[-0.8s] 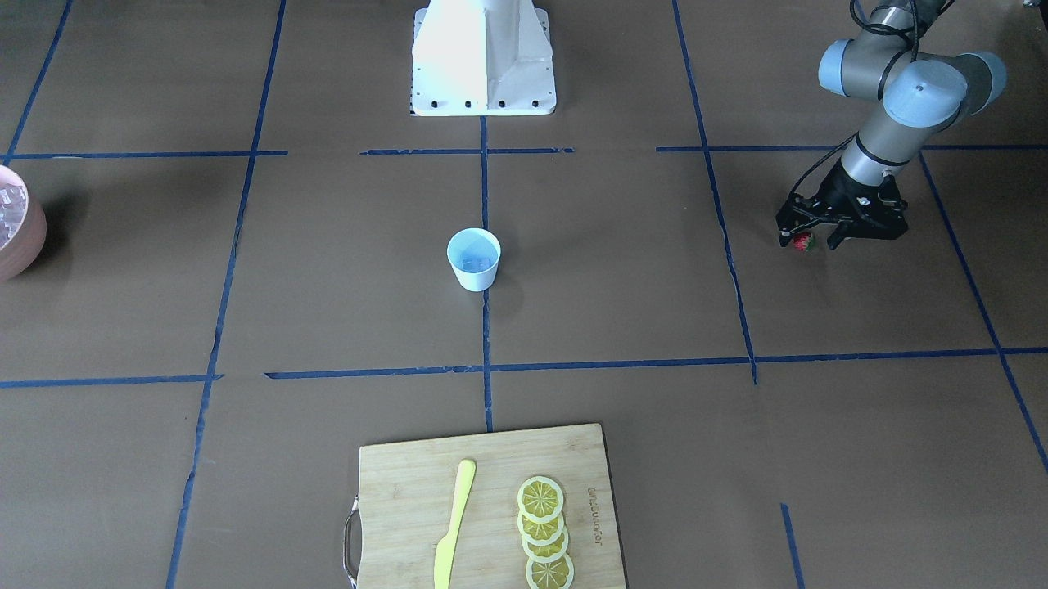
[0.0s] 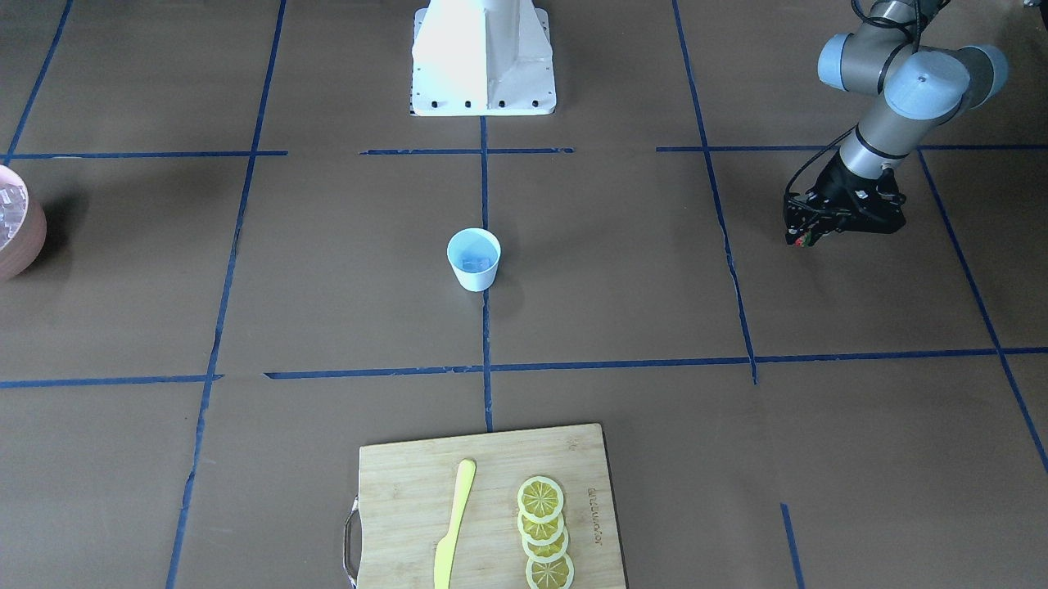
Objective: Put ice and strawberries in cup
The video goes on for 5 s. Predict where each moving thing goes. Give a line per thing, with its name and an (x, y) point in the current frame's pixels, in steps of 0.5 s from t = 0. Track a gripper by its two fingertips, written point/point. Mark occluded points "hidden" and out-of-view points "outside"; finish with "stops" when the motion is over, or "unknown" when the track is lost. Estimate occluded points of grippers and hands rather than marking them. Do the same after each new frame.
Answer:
red strawberry: (801, 242) (773, 224) (680, 227) (579, 231) (489, 237) (485, 253) (483, 262) stops
black gripper: (791, 242)/(809, 244) (763, 226)/(781, 228) (671, 227)/(688, 229) (571, 231)/(586, 234) (481, 234)/(496, 237) (462, 238)/(497, 232) (470, 235)/(524, 226) (539, 223)/(608, 219) outside outside outside

